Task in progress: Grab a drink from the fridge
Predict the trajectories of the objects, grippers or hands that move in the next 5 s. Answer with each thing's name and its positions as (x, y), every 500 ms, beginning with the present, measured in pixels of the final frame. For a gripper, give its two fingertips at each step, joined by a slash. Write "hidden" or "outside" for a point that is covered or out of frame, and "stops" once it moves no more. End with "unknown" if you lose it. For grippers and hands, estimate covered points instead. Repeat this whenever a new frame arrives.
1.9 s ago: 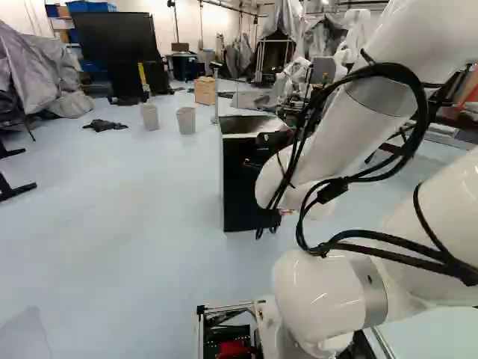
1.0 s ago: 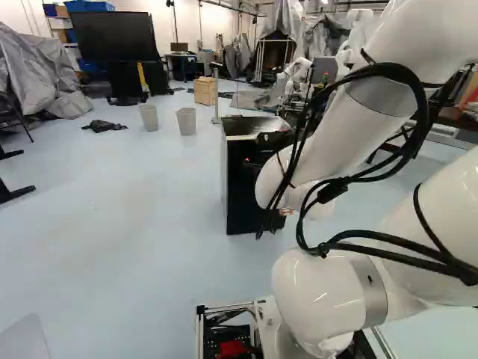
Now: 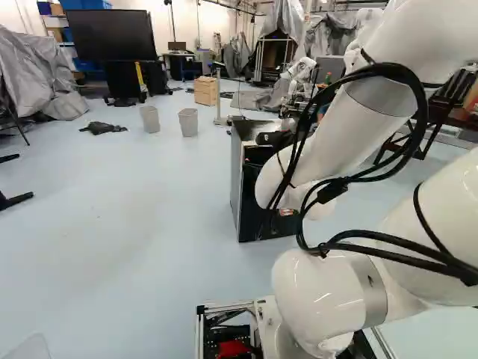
black mini fridge door: (276, 194) (283, 196) stops

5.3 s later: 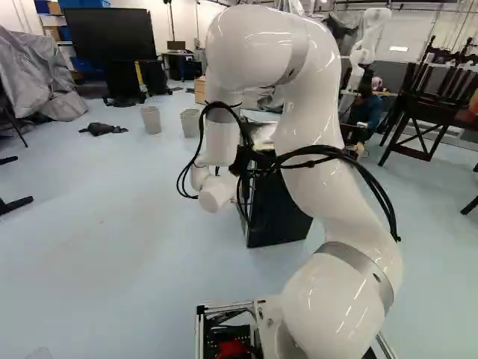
black mini fridge door: (285, 197) (285, 197) (285, 197) (285, 197) (285, 197) (285, 197) (285, 197) (286, 199) (288, 203) (290, 207) (292, 210)
robot's right gripper: (248, 154)/(275, 164) (248, 153)/(274, 163) (249, 153)/(275, 164) (253, 154)/(278, 165) (256, 153)/(280, 165) (258, 153)/(282, 165) (258, 153)/(282, 165) (259, 153)/(284, 166) (262, 155)/(286, 168) (266, 158)/(291, 172) (273, 162)/(298, 177)

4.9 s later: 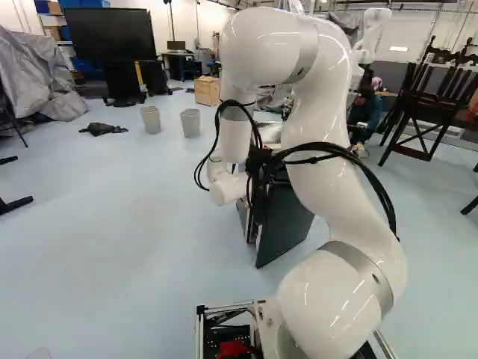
black mini fridge door: (291, 209) (294, 212) (295, 214) (302, 218) (309, 222) (317, 225) (329, 227) (340, 227) (350, 225) (358, 222) (361, 220)
robot's right gripper: (271, 161)/(296, 176) (279, 166)/(304, 182) (288, 171)/(314, 188) (298, 177)/(325, 196) (310, 183)/(338, 204) (326, 189)/(353, 214) (344, 194)/(367, 223) (361, 195)/(378, 225) (378, 195)/(388, 226) (395, 195)/(399, 225) (410, 197)/(409, 227)

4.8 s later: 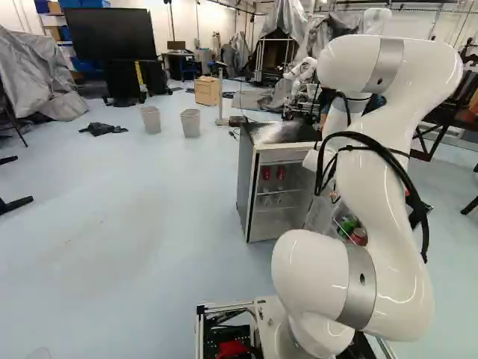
robot's right gripper: (406, 195)/(406, 226) (407, 195)/(412, 227) (390, 186)/(411, 216) (367, 179)/(397, 205) (346, 171)/(379, 191) (325, 168)/(357, 183) (305, 170)/(335, 180) (286, 174)/(315, 179) (272, 178)/(298, 181) (271, 182)/(297, 185) (272, 185)/(297, 189)

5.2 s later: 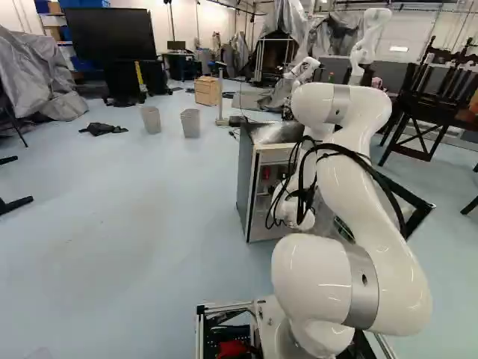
robot's right gripper: (273, 186)/(297, 189) (275, 185)/(298, 188) (274, 180)/(297, 183) (272, 178)/(293, 180) (270, 176)/(291, 178) (268, 176)/(289, 178) (267, 180)/(288, 182) (268, 178)/(288, 180) (270, 176)/(290, 178) (273, 174)/(293, 176) (272, 172)/(292, 174)

